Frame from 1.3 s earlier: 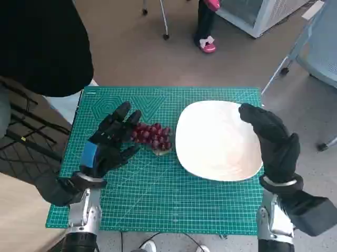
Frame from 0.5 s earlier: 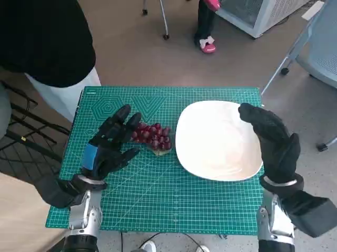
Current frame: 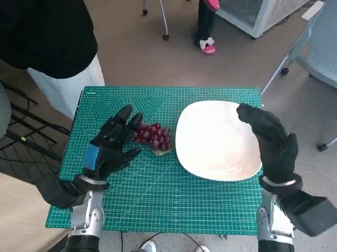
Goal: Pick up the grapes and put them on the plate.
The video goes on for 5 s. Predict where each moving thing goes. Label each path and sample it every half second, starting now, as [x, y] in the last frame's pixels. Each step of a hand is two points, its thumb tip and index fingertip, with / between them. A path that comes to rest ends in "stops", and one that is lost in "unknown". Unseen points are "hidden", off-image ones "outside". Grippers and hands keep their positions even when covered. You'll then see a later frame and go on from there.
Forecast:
left black-gloved robot hand: [140, 150]/[141, 114] [140, 151]/[141, 110] [140, 151]/[140, 106] [140, 150]/[143, 101] [146, 147]/[154, 102] [150, 148]/[160, 106] [151, 149]/[160, 112] [149, 151]/[157, 115] [148, 150]/[156, 118] stops

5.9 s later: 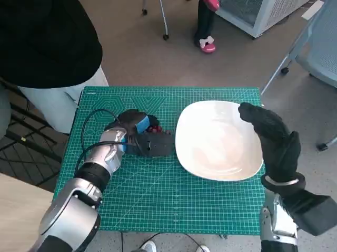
bunch of red grapes: [147, 138] [148, 138] [148, 138] [149, 120] [142, 119] [141, 119] [158, 115] [192, 108] [206, 107] [217, 105] [220, 107]
left black-gloved robot hand: [147, 148]/[158, 122] [148, 147]/[159, 123] [149, 146]/[160, 124] [153, 129]/[166, 101] [147, 127]/[166, 100] [150, 127]/[167, 101] [167, 123]/[188, 98] [203, 116]/[229, 89] [215, 115]/[240, 93] [223, 114]/[247, 96] [230, 113]/[253, 94]
right black-gloved robot hand: [295, 133]/[241, 106] [295, 132]/[241, 106] [295, 132]/[242, 105] [296, 131]/[242, 103] [295, 131]/[242, 104] [295, 131]/[242, 104] [299, 132]/[245, 103] [304, 137]/[250, 106] [311, 142]/[257, 109] [316, 146]/[263, 111] [315, 148]/[264, 112]

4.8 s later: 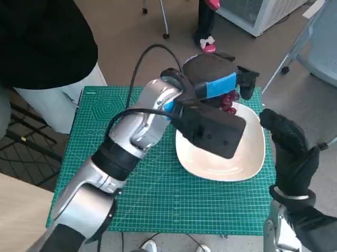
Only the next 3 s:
bunch of red grapes: [220, 105] [221, 109] [215, 125] [213, 127] stops
left black-gloved robot hand: [226, 112]/[246, 97] [235, 115]/[262, 88] [234, 118]/[255, 74] [197, 111]/[213, 63] [158, 113]/[160, 68] [140, 119]/[140, 80] [133, 128]/[141, 92]
right black-gloved robot hand: [316, 148]/[264, 112] [314, 148]/[263, 112] [311, 147]/[260, 111] [318, 144]/[264, 109] [311, 140]/[257, 106] [302, 134]/[248, 104] [299, 132]/[245, 104]

